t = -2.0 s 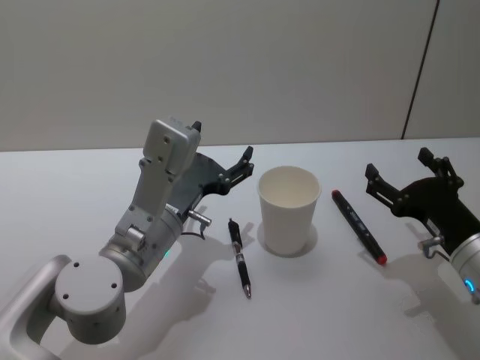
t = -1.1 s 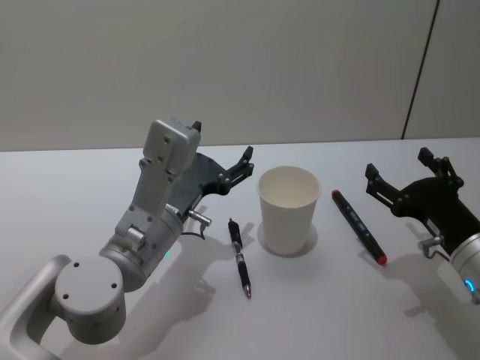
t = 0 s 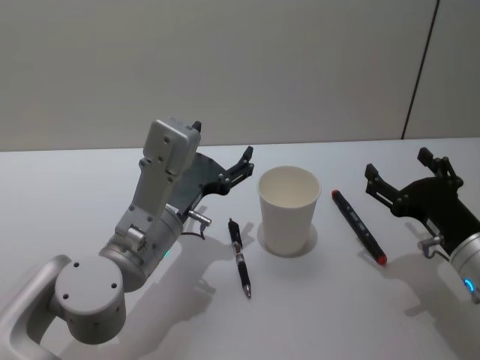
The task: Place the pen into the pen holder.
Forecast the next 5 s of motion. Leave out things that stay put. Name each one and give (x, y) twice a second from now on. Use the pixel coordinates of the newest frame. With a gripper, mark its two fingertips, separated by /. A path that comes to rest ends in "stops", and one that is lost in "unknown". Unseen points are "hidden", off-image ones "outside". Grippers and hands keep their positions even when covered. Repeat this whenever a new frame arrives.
robot's right gripper: (369, 167)/(419, 150) (359, 172)/(406, 154) (345, 181)/(387, 161) (331, 174)/(371, 155) (341, 173)/(381, 154) (345, 190)/(385, 171) (344, 204)/(384, 187) (337, 214)/(377, 199) (332, 218)/(371, 203) (331, 218)/(366, 204) (331, 218)/(363, 206)

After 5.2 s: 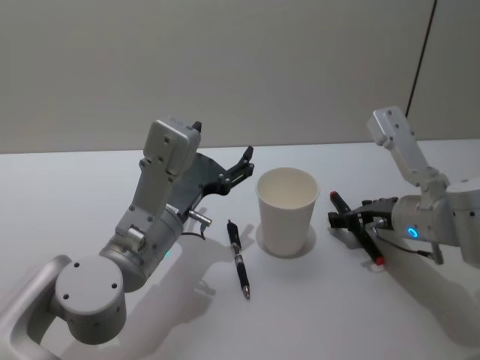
black marker with red ends: (359, 227) (359, 227) (359, 227) (359, 227) (359, 227) (360, 227) (363, 227) (366, 223) (368, 220) (373, 198) (382, 150)
robot's right gripper: (332, 218)/(363, 206) (334, 218)/(361, 208) (336, 218)/(359, 209) (338, 217)/(357, 210) (340, 216)/(355, 210) (342, 216)/(354, 211) (344, 215)/(353, 212) (345, 215)/(352, 212) (345, 213)/(353, 210) (356, 185)/(365, 182) (370, 133)/(379, 130)

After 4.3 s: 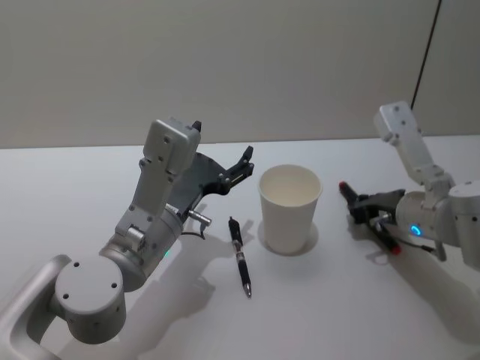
black marker with red ends: (370, 218) (379, 169) (388, 121) (359, 92) (330, 63) (306, 87) (283, 123) (268, 133) (267, 136) (273, 148) (278, 159)
robot's right gripper: (351, 201)/(359, 198) (366, 154)/(374, 151) (373, 97)/(383, 94) (356, 36)/(366, 33) (316, 15)/(326, 12) (286, 69)/(295, 64) (261, 103)/(270, 97) (245, 110)/(253, 104) (246, 113)/(255, 107) (252, 126)/(261, 120) (258, 137)/(266, 131)

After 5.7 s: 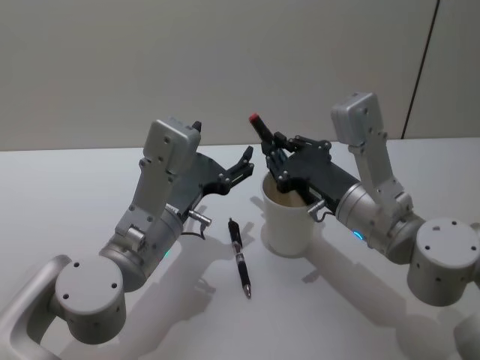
black marker with red ends: (283, 164) (282, 194) (277, 192) stops
robot's right gripper: (265, 143)/(274, 136) (255, 149)/(283, 129) (254, 151)/(295, 121) (291, 123)/(336, 93) (331, 116)/(376, 87) (340, 143)/(379, 111) (344, 187)/(371, 152) (349, 200)/(373, 164) (355, 187)/(385, 153) (359, 183)/(390, 152) (360, 182)/(392, 151)

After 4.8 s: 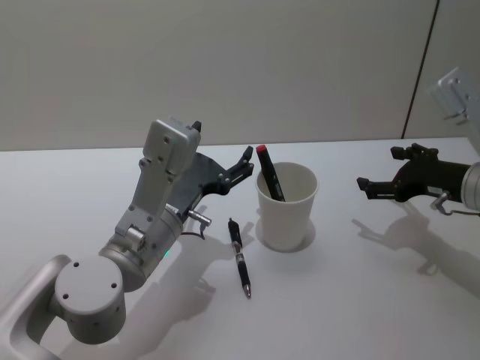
robot's left gripper: (199, 126)/(247, 151) (199, 128)/(247, 153) (192, 146)/(240, 167) (181, 172)/(231, 188) (200, 201)/(249, 218) (217, 220)/(264, 240) (220, 237)/(266, 259) (219, 245)/(263, 269) (216, 247)/(260, 272) stops

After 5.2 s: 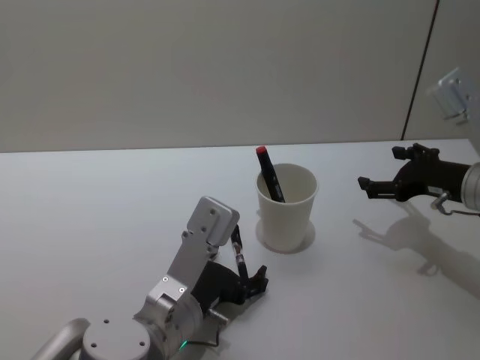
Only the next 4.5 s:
black marker with red ends: (277, 192) (277, 192) (277, 192) (277, 192) (277, 192) (277, 192) (277, 192) (283, 195) (287, 197) (288, 197)
black ballpoint pen: (239, 258) (239, 258) (239, 258) (239, 258) (240, 259) (242, 259) (243, 259) (247, 259) stops
white paper cup: (287, 207) (287, 207) (287, 207) (287, 207) (287, 207) (287, 207) (287, 207) (294, 209) (298, 210) (299, 210)
robot's left gripper: (216, 251)/(260, 275) (219, 255)/(263, 278) (228, 260)/(261, 277) (232, 262)/(257, 276) (233, 263)/(254, 274) (234, 264)/(251, 273) (235, 265)/(248, 272) stops

